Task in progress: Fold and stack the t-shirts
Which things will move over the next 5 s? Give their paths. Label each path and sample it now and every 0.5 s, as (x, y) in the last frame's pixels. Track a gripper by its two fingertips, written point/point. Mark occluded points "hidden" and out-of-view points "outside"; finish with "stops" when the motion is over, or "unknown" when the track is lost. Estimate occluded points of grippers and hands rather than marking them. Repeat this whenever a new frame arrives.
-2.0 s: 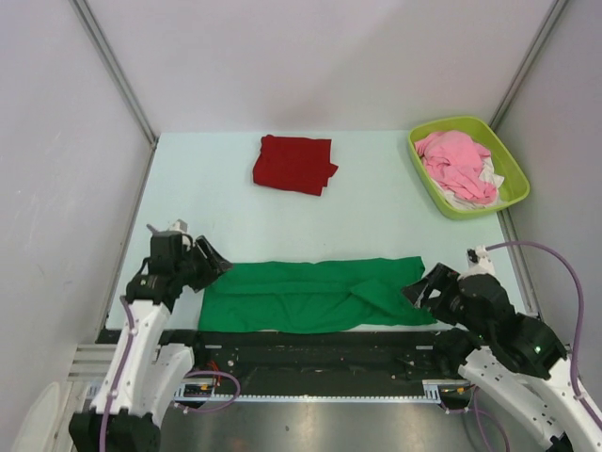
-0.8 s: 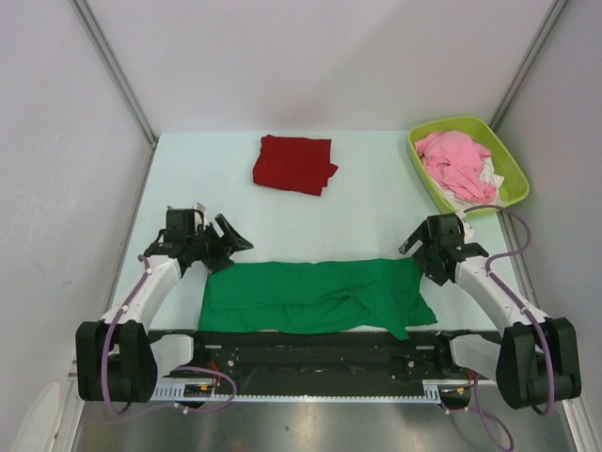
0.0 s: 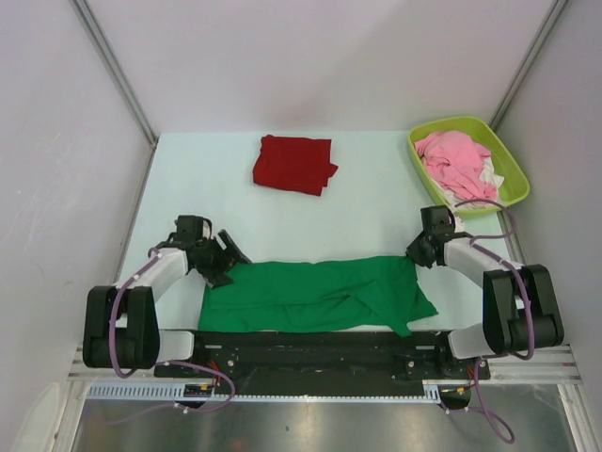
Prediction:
green t-shirt: (317, 295) (320, 284) (329, 262) stops
robot's left gripper: (232, 280)/(250, 263) (232, 259)/(248, 240) (235, 229)/(249, 210) (225, 222)/(241, 204) (231, 247)/(248, 232) (231, 248)/(248, 234) (232, 251)/(250, 236) (234, 255)/(251, 241) stops
robot's right gripper: (409, 255)/(411, 257) (406, 237)/(406, 237) (400, 194)/(406, 200) (400, 169)/(427, 184) (370, 235)/(393, 237) (372, 233)/(391, 235) (383, 235)/(383, 235) (374, 256)/(377, 256) (374, 245)/(407, 252) (374, 228)/(403, 238) (366, 256)/(398, 258)

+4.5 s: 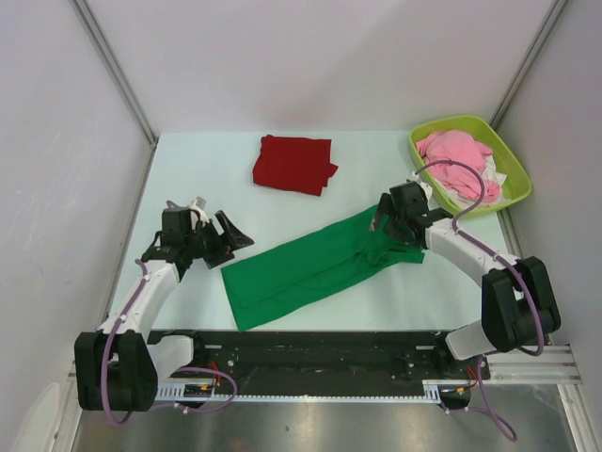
green t-shirt: (329, 261) (329, 261) (329, 261) (329, 261) (330, 261) (331, 261) (331, 261) (331, 261) (329, 259) (322, 251) (335, 225)
robot's left gripper: (234, 255)/(251, 242) (235, 257)/(253, 244) (235, 256)/(252, 243) (235, 257)/(252, 244) (235, 258)/(253, 245) (235, 258)/(253, 245) (235, 257)/(253, 244) (237, 258)/(254, 245) (237, 259)/(254, 247) (237, 259)/(254, 247) (247, 260)/(265, 248)
robot's right gripper: (374, 227)/(403, 238) (366, 255)/(398, 257) (368, 270)/(401, 272) (369, 244)/(399, 251) (368, 232)/(398, 240) (367, 250)/(398, 255) (417, 252)/(444, 272) (413, 246)/(435, 266) (415, 234)/(417, 237) (399, 206)/(399, 206) (388, 165)/(388, 165)

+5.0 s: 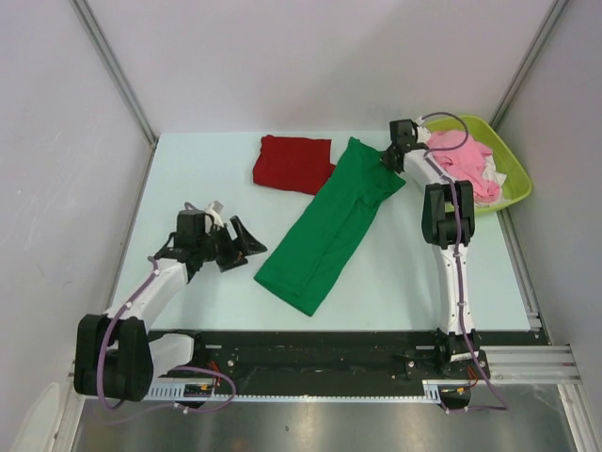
robot's left gripper: (248, 260)/(265, 249) (257, 268)/(276, 258) (249, 276)/(269, 266) (259, 271)/(273, 265) (271, 272)/(273, 271) (279, 288)/(279, 288) (283, 294)/(283, 294) (283, 297)/(283, 297) (284, 298)/(284, 298) stops
robot's right gripper: (388, 164)/(388, 164) (389, 136)/(412, 153) (331, 223)/(360, 231) (325, 285)/(357, 286) (333, 304)/(363, 311) (316, 313)/(343, 325) (334, 323)/(354, 335) (330, 320)/(349, 332) (329, 325)/(340, 332) (331, 328)/(331, 328) (342, 306)/(342, 306)

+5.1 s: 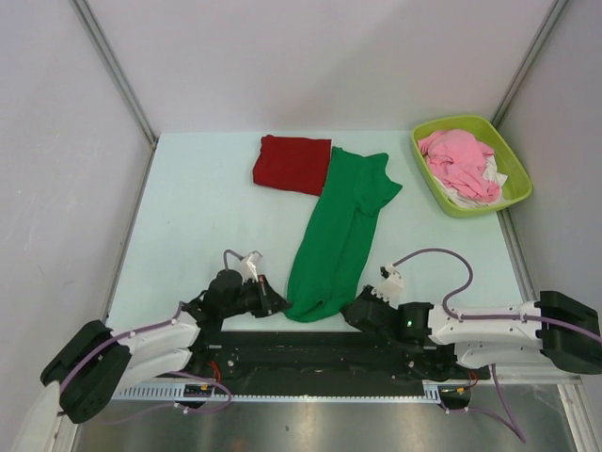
green t-shirt: (342, 231) (347, 238) (350, 220) (349, 218) (349, 217) (349, 216) (349, 216) (349, 216) (350, 216) (350, 216) (348, 224)
robot's left gripper: (291, 304)/(291, 304) (302, 320)/(302, 320) (318, 272)/(318, 272) (325, 242)/(325, 242) (320, 226)/(321, 226) (319, 209)/(337, 199) (291, 232)/(311, 222) (299, 260)/(317, 253) (310, 259)/(310, 259) (310, 260)/(310, 260) (312, 274)/(312, 274)
robot's right gripper: (343, 310)/(343, 310) (350, 325)/(350, 325) (365, 284)/(365, 284) (377, 254)/(377, 254) (372, 245)/(372, 245) (367, 208)/(385, 221) (373, 202)/(398, 219) (369, 257)/(395, 270) (362, 260)/(388, 274) (358, 262)/(371, 271) (367, 275)/(367, 275)

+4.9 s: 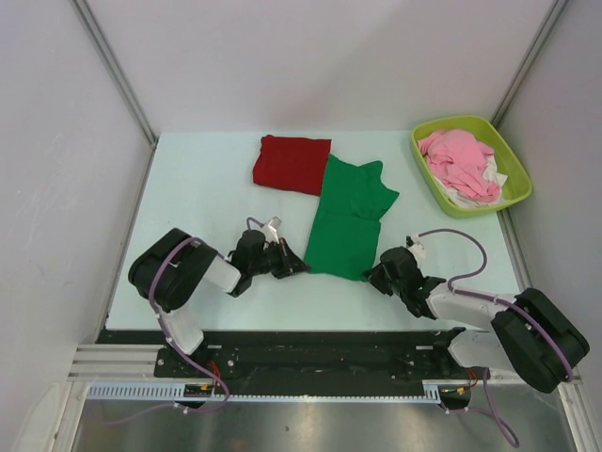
green t-shirt: (349, 218) (343, 250) (338, 260) (338, 238) (338, 234) (338, 229) stops
robot's left gripper: (311, 268)/(311, 268) (315, 318)/(315, 318) (316, 314)/(316, 314) (315, 250)/(315, 250) (314, 220)/(314, 220) (309, 204)/(311, 203) (282, 189)/(303, 178) (276, 250)/(299, 244) (287, 277)/(309, 270) (287, 271)/(304, 258) (278, 263)/(299, 253)
robot's right gripper: (366, 274)/(366, 274) (365, 303)/(365, 303) (360, 308)/(360, 308) (370, 241)/(370, 241) (360, 213)/(360, 213) (357, 202)/(357, 202) (359, 167)/(383, 181) (355, 205)/(384, 210) (360, 246)/(389, 250) (340, 278)/(370, 276) (335, 285)/(352, 259)

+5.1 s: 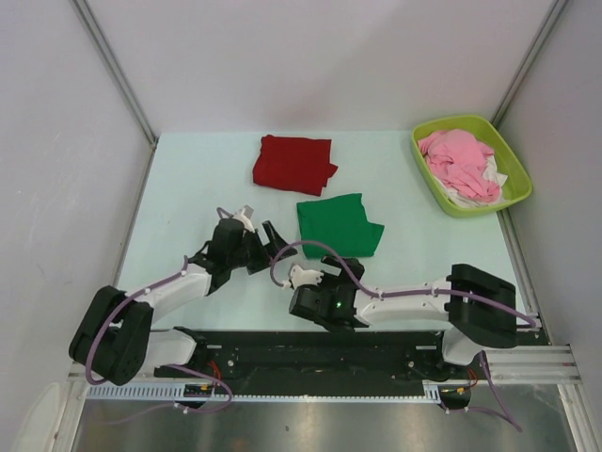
green t-shirt: (337, 227) (337, 227) (337, 227) (337, 228) (334, 233) (336, 237) (338, 241) (341, 244) (347, 246) (349, 251) (349, 257)
robot's left gripper: (274, 262)/(295, 251) (271, 262)/(289, 249) (278, 257)/(294, 244) (282, 257)/(297, 244) (299, 267)/(308, 249) (314, 261)/(318, 241) (322, 262)/(326, 242) (324, 268)/(329, 250) (330, 263)/(334, 246) (332, 262)/(333, 255) (339, 245)/(339, 245)
robot's right gripper: (341, 286)/(354, 259) (353, 279)/(356, 253) (352, 259)/(357, 234) (354, 247)/(354, 246) (350, 242)/(350, 242) (352, 242)/(352, 242) (350, 242)/(350, 242) (351, 240)/(351, 240) (353, 243)/(353, 242) (353, 250)/(353, 250) (349, 287)/(352, 278)

